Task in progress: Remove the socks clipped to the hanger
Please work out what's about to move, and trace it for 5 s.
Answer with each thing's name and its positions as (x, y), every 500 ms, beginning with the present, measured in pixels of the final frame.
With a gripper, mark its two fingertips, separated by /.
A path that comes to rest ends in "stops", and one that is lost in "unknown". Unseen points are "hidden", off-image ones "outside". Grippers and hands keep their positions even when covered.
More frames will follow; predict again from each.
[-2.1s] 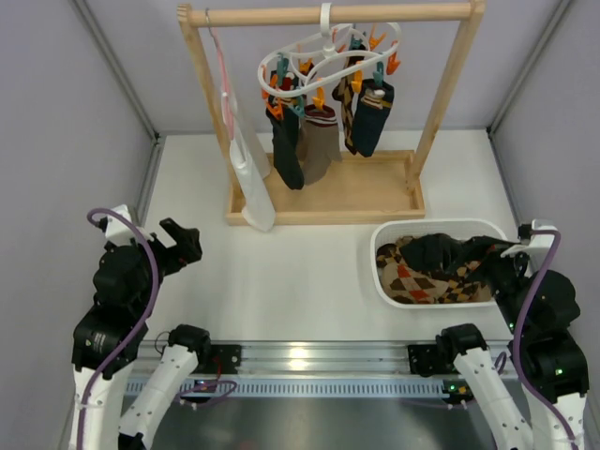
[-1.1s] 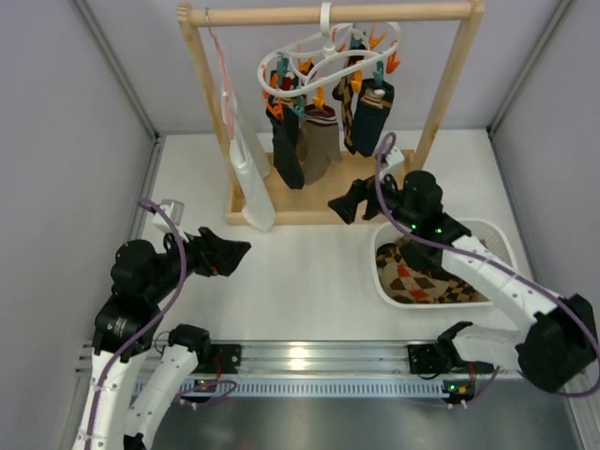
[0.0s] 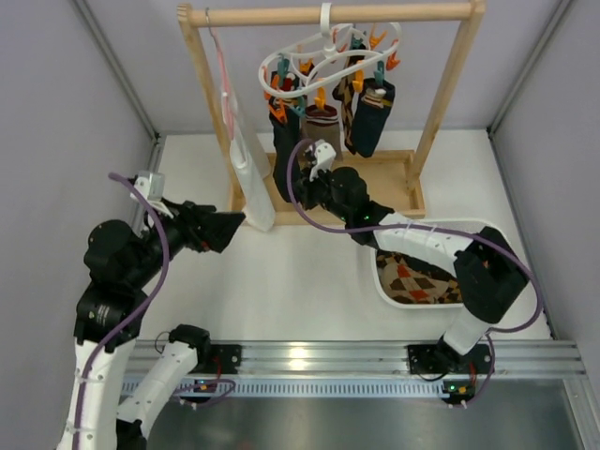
black sock: (286, 157) (314, 170) (325, 181) (320, 188) (313, 190) (308, 192) (302, 194) (315, 230) (389, 234) (427, 254) (431, 256)
brown sock with striped cuff: (322, 143) (326, 140) (340, 139) hidden hidden hidden hidden hidden (337, 141) stops
navy patterned sock: (372, 117) (370, 113) (363, 96) (361, 85) (365, 93) (372, 101) (367, 97) (368, 106) (368, 100) stops
brown argyle sock: (348, 101) (343, 97) (319, 77) (308, 75) (313, 72) (323, 75) (322, 75) stops
robot's left gripper: (217, 207)/(244, 212) (286, 188)/(312, 193) (292, 134)/(338, 129) (293, 119)/(333, 115) (294, 115)/(325, 112) (290, 120)/(317, 118) (286, 119)/(306, 117) (293, 115)/(302, 115) (266, 151)/(308, 152) (225, 206)/(265, 207) (200, 215)/(240, 214)
robot's right gripper: (290, 184)/(290, 184) (319, 194)/(320, 194) (326, 205)/(326, 205) (318, 212)/(319, 212) (312, 216)/(313, 216) (310, 220)/(310, 220) (302, 217)/(302, 217) (313, 224)/(314, 224) (393, 225)/(393, 224) (438, 228)/(448, 230) (393, 219)/(424, 217)

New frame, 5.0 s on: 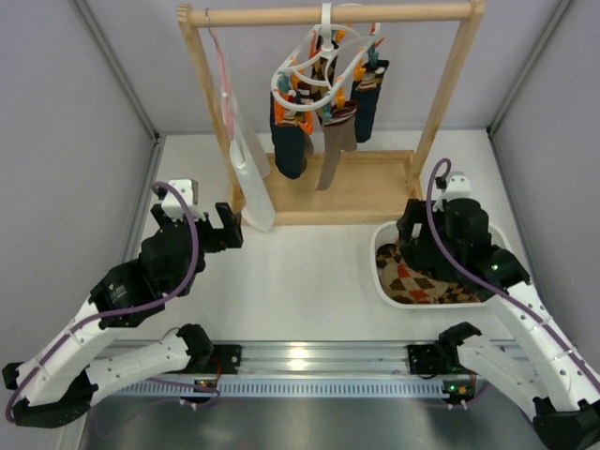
brown sock with striped cuff: (337, 141) (335, 142) (335, 142) (333, 143) (323, 153) (314, 166) (298, 164) hidden hidden hidden hidden
navy patterned sock: (367, 100) (366, 98) (366, 98) (365, 99) (365, 101) (369, 108) (369, 125) stops
brown argyle sock: (322, 80) (322, 80) (322, 80) (322, 80) (324, 80) (339, 87) (355, 103) (346, 114) (354, 113) stops
robot's left gripper: (200, 214)/(240, 214) (206, 224)/(246, 226) (211, 226)/(250, 228) (218, 227)/(256, 231) (233, 203)/(270, 205) (269, 135)/(314, 135) (258, 98)/(308, 97) (267, 94)/(310, 100) (277, 96)/(312, 104) (279, 94)/(301, 98) (288, 91)/(297, 92)
robot's right gripper: (400, 221)/(431, 220) (340, 183)/(363, 172) (336, 157)/(359, 141) (333, 152)/(342, 137) (328, 170)/(328, 169) (312, 183)/(312, 183) (272, 181)/(273, 180) (267, 183)/(267, 183) (261, 181)/(261, 181) (260, 183)/(260, 183) (256, 194)/(256, 194)

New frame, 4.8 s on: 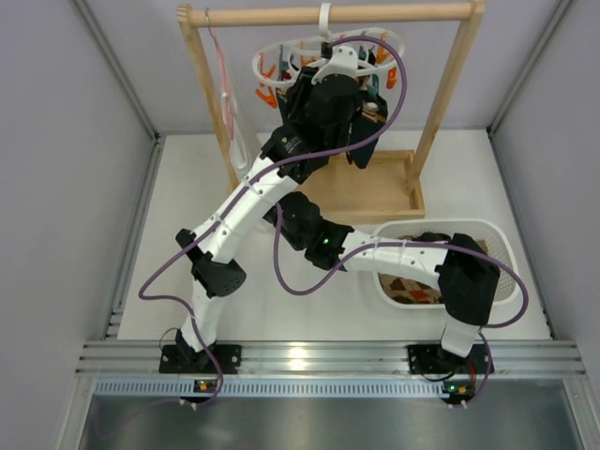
brown sock with striped cuff: hidden (313, 240) (365, 229) (430, 240) (454, 251) (458, 254) stops
brown argyle sock: (354, 114) (362, 105) (354, 109) (352, 113) (356, 114) (347, 113) (348, 114) (349, 114) (349, 116) (349, 115) (345, 112)
robot's left gripper: (288, 92)/(299, 94) (294, 101)/(312, 104) (277, 117)/(321, 122) (260, 154)/(303, 159) (247, 190)/(286, 197) (234, 210)/(271, 221) (229, 216)/(265, 227) (229, 217)/(266, 229) (233, 220)/(269, 232) (237, 221)/(273, 233) (243, 178)/(283, 181)
robot's right gripper: (259, 187)/(259, 187) (280, 220)/(280, 220) (377, 213)/(377, 213) (452, 219)/(453, 219) (473, 240)/(473, 240) (455, 222)/(484, 242) (405, 193)/(432, 193) (347, 154)/(373, 143) (354, 149)/(381, 140) (356, 150)/(366, 145) (351, 164)/(351, 164)

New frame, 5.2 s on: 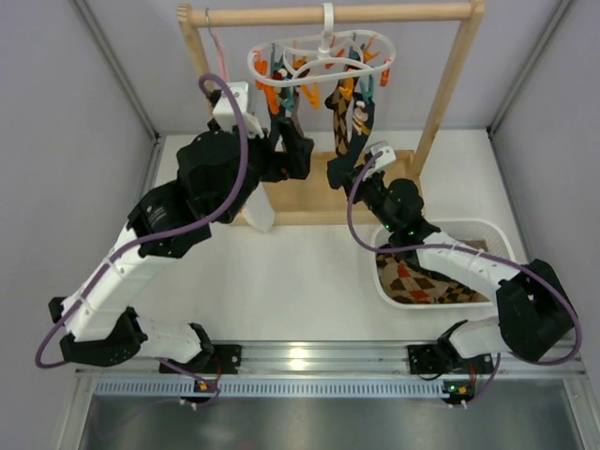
navy patterned sock: (354, 143) hidden hidden (314, 160) (315, 164) (329, 182) (377, 227) (397, 250) (400, 254) (405, 253) (411, 252)
brown argyle sock: (341, 111) (363, 128) (367, 139) (360, 131) (359, 143) (365, 134) (359, 142) stops
robot's left gripper: (267, 140)/(310, 141) (301, 95)/(350, 99) (301, 96)/(339, 101) (307, 99)/(343, 105) (318, 103)/(340, 108) (324, 103)/(333, 105) (297, 122)/(338, 129) (260, 179)/(300, 183) (223, 202)/(262, 207) (217, 215)/(255, 222) (211, 220)/(249, 226)
robot's right gripper: (338, 169)/(338, 169) (301, 184)/(301, 184) (297, 186)/(298, 186) (294, 182)/(295, 182) (289, 185)/(290, 185) (300, 202)/(300, 202) (375, 221)/(375, 220) (406, 240)/(406, 240) (383, 258)/(404, 258) (395, 236)/(428, 236) (369, 196)/(403, 192)

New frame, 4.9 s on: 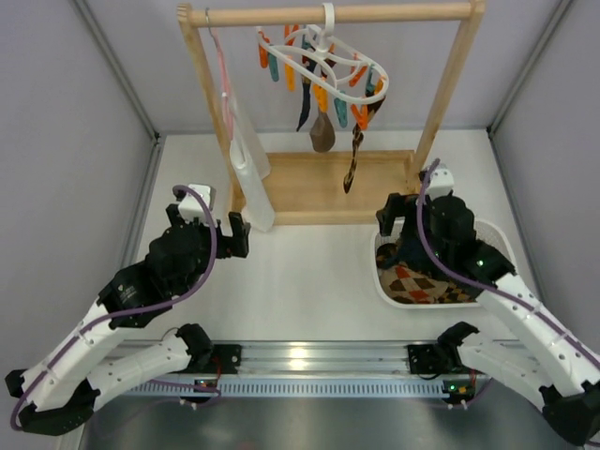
brown argyle sock: (359, 141) (362, 139) (364, 140) (355, 141) (340, 142) (313, 147) (286, 155) hidden hidden hidden (258, 150)
robot's left gripper: (210, 219)/(249, 225) (212, 220)/(250, 225) (217, 219)/(255, 225) (247, 159)/(286, 163) (264, 125)/(304, 131) (275, 123)/(320, 130) (273, 119)/(320, 127) (274, 108)/(321, 113) (265, 101)/(303, 103) (263, 98)/(295, 102) (260, 98)/(290, 102)
robot's right gripper: (379, 212)/(414, 208) (343, 165)/(371, 161) (357, 161)/(357, 161) (338, 171)/(338, 171) (302, 183)/(302, 183) (271, 181)/(271, 181) (264, 187)/(264, 187) (255, 193)/(255, 193) (256, 191)/(256, 191) (255, 188)/(256, 188) (247, 185)/(247, 184)

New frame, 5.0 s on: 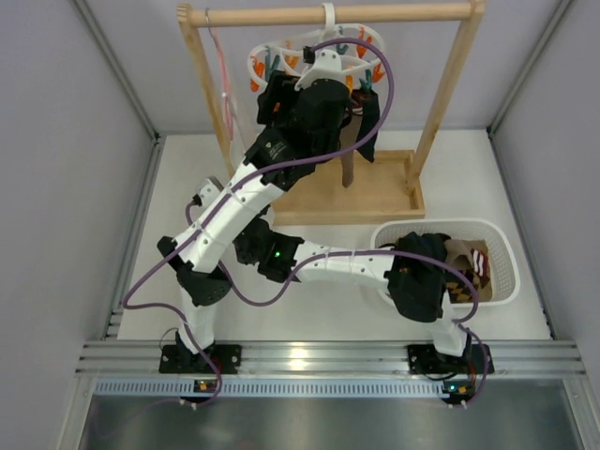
navy patterned sock: (412, 252) (412, 252) (412, 252) (412, 252) (412, 252) (410, 252) (409, 249) (402, 244) stops
brown argyle sock: (258, 150) (255, 153) hidden hidden (340, 222) (416, 232) (452, 256) (452, 259) stops
robot's left gripper: (260, 99)/(290, 103) (267, 101)/(290, 105) (273, 101)/(284, 103) (276, 101)/(288, 103) (270, 116)/(312, 122) (263, 160)/(305, 164) (244, 194)/(282, 199) (217, 211)/(255, 216) (209, 221)/(246, 228) (214, 227)/(250, 235) (220, 227)/(256, 236)
robot's right gripper: (246, 184)/(246, 184) (241, 184)/(241, 184) (242, 186)/(242, 186) (254, 199)/(254, 198) (329, 219)/(329, 218) (434, 218)/(434, 218) (441, 252)/(442, 253) (436, 236)/(452, 246) (418, 208)/(445, 216) (355, 168)/(374, 161) (338, 158)/(350, 153)

